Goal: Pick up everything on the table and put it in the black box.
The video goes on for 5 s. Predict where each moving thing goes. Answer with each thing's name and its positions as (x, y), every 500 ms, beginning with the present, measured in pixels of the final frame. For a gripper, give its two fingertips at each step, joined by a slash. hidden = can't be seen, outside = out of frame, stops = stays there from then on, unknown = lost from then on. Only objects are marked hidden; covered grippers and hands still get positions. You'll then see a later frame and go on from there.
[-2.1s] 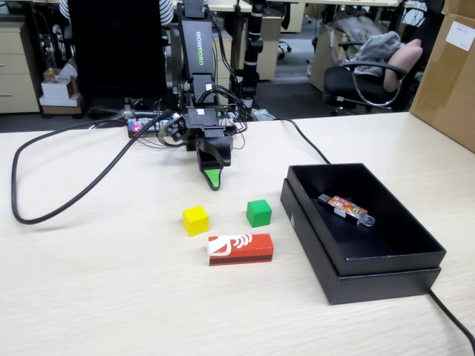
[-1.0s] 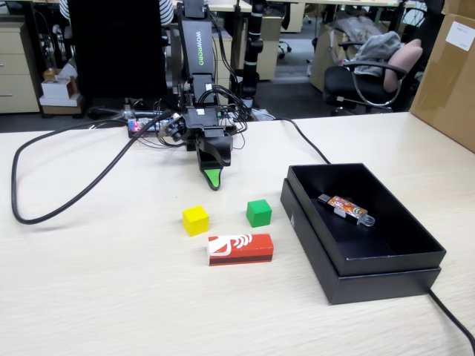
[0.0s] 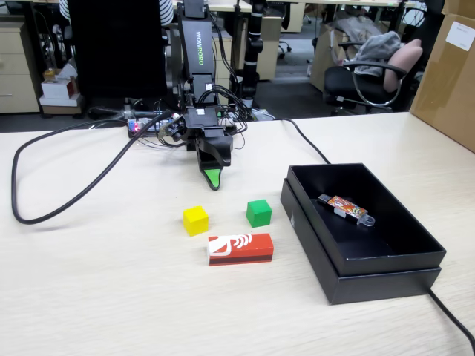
green cube: (259, 213) (259, 213) (259, 213) (259, 213) (259, 213) (259, 213) (259, 213) (264, 206) (299, 176) (311, 174) (312, 190)
black robot gripper: (215, 188)/(226, 165) (215, 188)/(226, 165) (217, 187)/(228, 168) (222, 178)/(236, 174) (239, 174)/(258, 182) (253, 201)/(274, 219) (254, 214)/(266, 230) (260, 207)/(270, 221) (293, 176)/(307, 185) (305, 173)/(320, 186) (304, 175)/(320, 189)

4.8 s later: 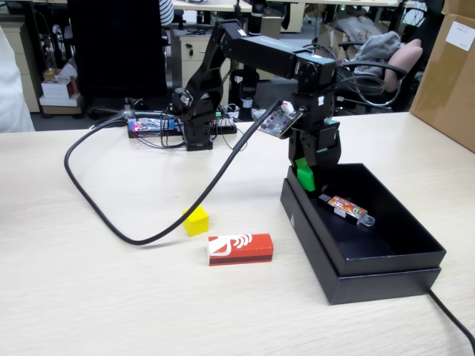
green cube: (310, 178) (317, 207) stops
yellow cube: (196, 220) (196, 220) (196, 220) (196, 220) (196, 220) (195, 220) (205, 210) (261, 171) (307, 151) (324, 167) (323, 180)
black robot gripper: (304, 177)/(315, 195) (305, 171)/(327, 179) (248, 158)/(266, 163) (197, 187)/(200, 200) (196, 197)/(199, 212) (194, 208)/(199, 223) (203, 206)/(208, 218) (254, 166)/(266, 176) (298, 146)/(314, 155) (315, 161)/(332, 170) (314, 174)/(331, 184)

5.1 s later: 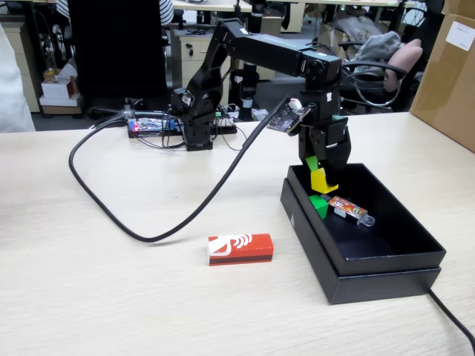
yellow cube: (324, 181) (330, 191) stops
small red and white carton: (240, 249) (240, 249) (240, 249) (238, 246) (236, 242) (234, 239) (270, 167) (318, 143) (330, 177) (330, 185) (328, 186)
black robot gripper: (315, 175)/(332, 185) (315, 175)/(347, 182) (232, 182)/(243, 191) (231, 200)/(239, 212) (230, 218)/(235, 233) (229, 236)/(232, 254) (261, 165)/(269, 178) (305, 143)/(322, 151) (316, 175)/(335, 186) (309, 185)/(335, 198) (315, 160)/(347, 160)

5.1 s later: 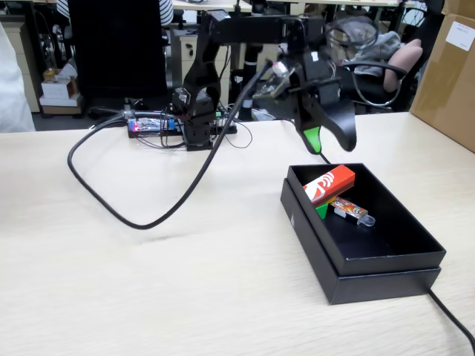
black robot gripper: (316, 154)/(350, 150) (252, 176)/(272, 173) (228, 195)/(245, 190) (217, 189)/(232, 174) (214, 188)/(228, 174) (217, 188)/(232, 168) (217, 188)/(231, 166) (217, 187)/(231, 165) stops

